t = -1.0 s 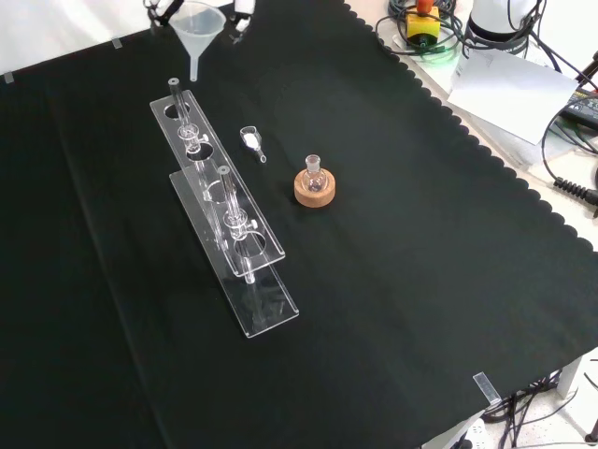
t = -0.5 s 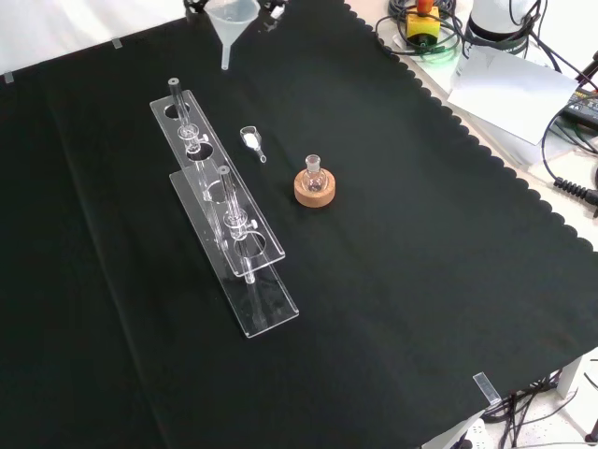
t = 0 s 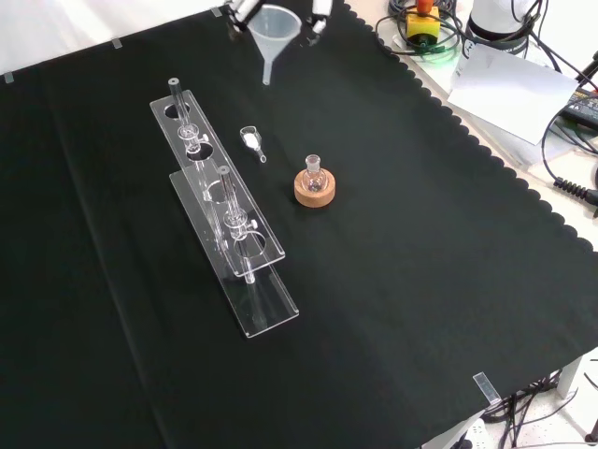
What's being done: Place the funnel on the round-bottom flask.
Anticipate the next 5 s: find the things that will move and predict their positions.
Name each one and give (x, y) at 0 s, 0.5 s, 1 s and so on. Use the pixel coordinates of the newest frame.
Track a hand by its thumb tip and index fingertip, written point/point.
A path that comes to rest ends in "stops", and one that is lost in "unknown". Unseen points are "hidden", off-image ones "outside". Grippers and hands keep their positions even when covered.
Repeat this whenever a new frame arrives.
translucent plastic funnel: (273, 37) (298, 70) (307, 94) (312, 110) (313, 121) (311, 126) (310, 132) (308, 135) stops
white five-fingered robot hand: (306, 42)/(235, 36) (331, 75)/(263, 74) (339, 97)/(274, 100) (342, 112)/(279, 117) (341, 124)/(280, 129) (340, 128)/(280, 133) (338, 134)/(279, 140) (336, 137)/(278, 144) stops

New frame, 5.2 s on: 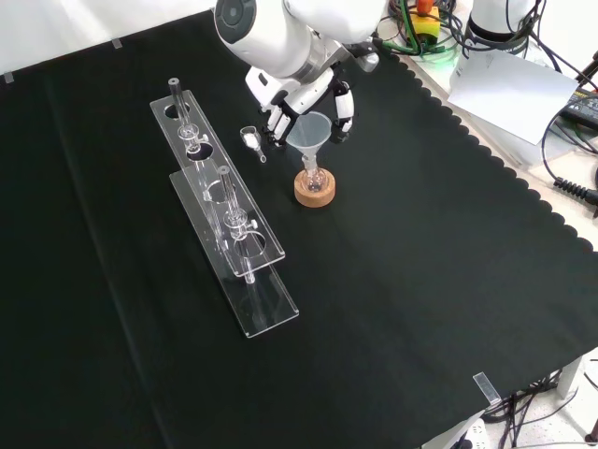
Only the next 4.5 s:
translucent plastic funnel: (308, 138) (314, 142) (319, 149) (318, 147) stops
white five-fingered robot hand: (336, 139)/(278, 146) (342, 143)/(284, 151) (347, 150)/(288, 157) (346, 148)/(287, 156) (346, 147)/(287, 155) (345, 146)/(286, 155) (344, 146)/(280, 156) (349, 145)/(279, 153) (354, 134)/(278, 137) (353, 121)/(275, 121)

